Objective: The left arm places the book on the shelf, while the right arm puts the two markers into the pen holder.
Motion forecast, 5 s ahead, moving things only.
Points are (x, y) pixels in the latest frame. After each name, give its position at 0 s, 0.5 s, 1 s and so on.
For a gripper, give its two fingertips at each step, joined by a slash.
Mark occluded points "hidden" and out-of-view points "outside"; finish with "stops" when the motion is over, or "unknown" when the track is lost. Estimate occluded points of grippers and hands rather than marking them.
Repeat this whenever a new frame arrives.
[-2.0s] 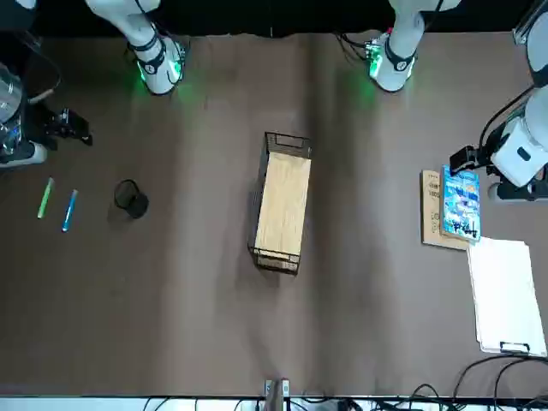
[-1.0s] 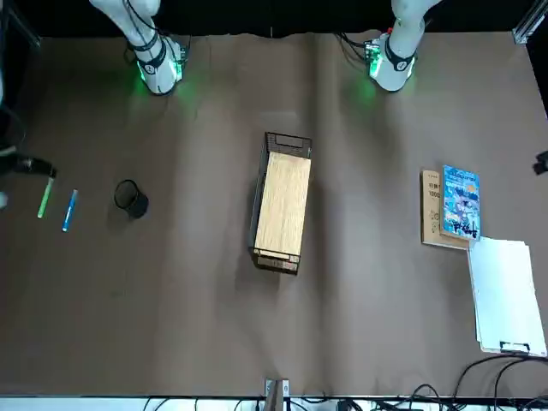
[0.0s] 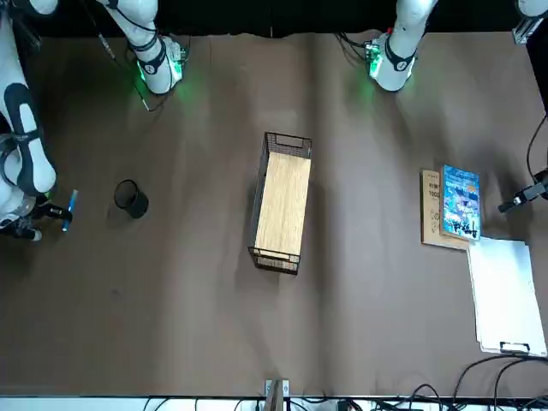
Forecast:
blue marker: (69, 211) (69, 211) (69, 209) (77, 204) (88, 187) (98, 183) (115, 188) (118, 191) (124, 196) (129, 201) (129, 201)
blue illustrated book: (461, 203) (461, 203) (461, 203) (459, 203) (459, 204) (466, 204) (466, 200) (435, 196) (383, 189) (333, 183) (312, 187)
left gripper: (70, 219)/(72, 215) (71, 222)/(73, 217) (69, 218)/(71, 213) (81, 213)/(81, 209) (87, 195)/(87, 188) (92, 193)/(95, 182) (105, 196)/(109, 185) (106, 198)/(111, 187) (108, 206)/(110, 190) (107, 212)/(107, 194) (74, 211)/(75, 195)
right gripper: (499, 207)/(502, 212) (484, 206)/(486, 212) (478, 208)/(479, 213) (473, 211)/(475, 216) (473, 212)/(474, 217) (484, 208)/(485, 213) (486, 203)/(487, 208) (455, 204)/(456, 208) (402, 200)/(403, 205) (351, 196)/(351, 201) (330, 197)/(331, 202)

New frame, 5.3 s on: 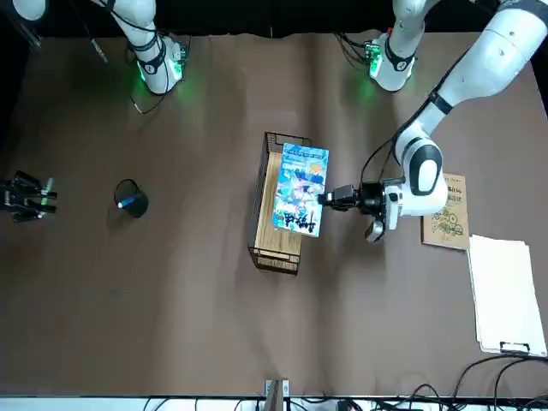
green marker: (45, 198) (45, 198) (45, 198) (45, 198) (45, 198) (55, 201) (66, 202) (89, 197) (104, 195) (116, 194) (126, 198)
blue illustrated book: (301, 189) (291, 192) (289, 200) (291, 205) stops
left gripper: (56, 210)/(57, 196) (36, 197)/(36, 192) (23, 197)/(23, 193) (43, 207)/(44, 203) (45, 212)/(47, 206) (56, 213)/(57, 208) (67, 213)/(68, 209) (84, 208)/(86, 201) (93, 203)/(98, 193) (101, 202)/(104, 190) (102, 201)/(100, 186)
right gripper: (319, 198)/(319, 202) (309, 199)/(310, 204) (307, 205)/(307, 209) (309, 207)/(310, 213) (310, 204)/(313, 215) (330, 205)/(330, 214) (351, 206)/(351, 213) (385, 203)/(386, 208) (420, 189)/(421, 194) (445, 176)/(446, 181) (444, 170)/(446, 175)

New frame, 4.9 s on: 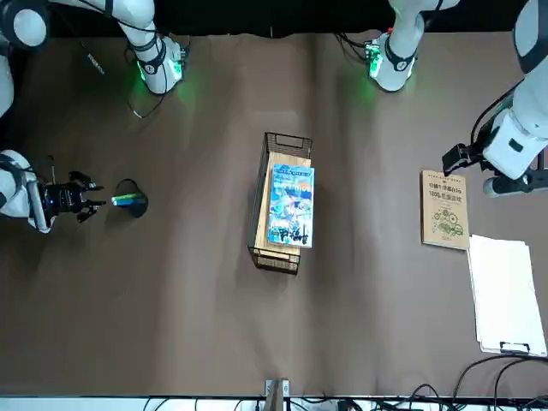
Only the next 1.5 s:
left gripper: (106, 203)/(104, 187) (92, 197)/(90, 183) (81, 190)/(80, 179) (92, 185)/(92, 178)

